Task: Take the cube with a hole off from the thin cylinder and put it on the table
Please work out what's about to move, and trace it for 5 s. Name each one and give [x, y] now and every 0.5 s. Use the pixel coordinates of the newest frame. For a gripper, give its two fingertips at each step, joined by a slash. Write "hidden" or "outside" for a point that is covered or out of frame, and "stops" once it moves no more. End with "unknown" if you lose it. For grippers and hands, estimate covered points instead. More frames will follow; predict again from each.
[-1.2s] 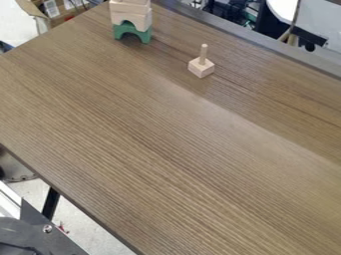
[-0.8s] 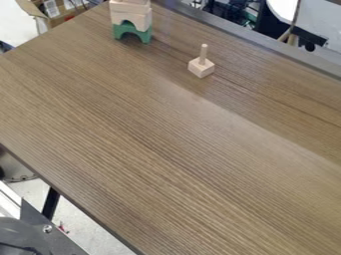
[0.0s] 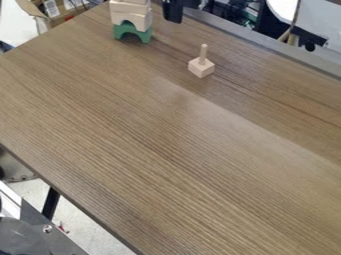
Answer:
wooden cube with a hole: [201, 68] [201, 68] [201, 68] [201, 68] [201, 68] [201, 68] [203, 66] [204, 61] [205, 48] [206, 23] [191, 5]
thin wooden cylinder: [202, 58] [202, 58] [202, 58] [202, 58] [202, 58] [202, 58] [204, 57] [205, 55] [204, 54] stops
black robot gripper: [174, 21]/[192, 6] [181, 36]/[200, 21] [190, 43]/[211, 27] [195, 51]/[215, 35] [196, 62]/[216, 47] [196, 69]/[215, 55] [196, 68]/[211, 56] [197, 62]/[209, 51] [198, 49]/[211, 37] [199, 26]/[212, 14] [184, 6]/[197, 0]

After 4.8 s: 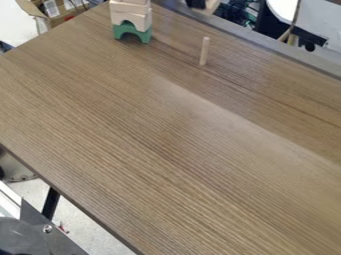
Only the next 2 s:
wooden cube with a hole: [206, 5] [169, 4] [136, 28] [123, 55] [117, 68]
black robot gripper: [198, 7]/[211, 0] [162, 6]/[175, 0] [130, 31]/[142, 15] [116, 59]/[126, 44] [110, 69]/[121, 51]

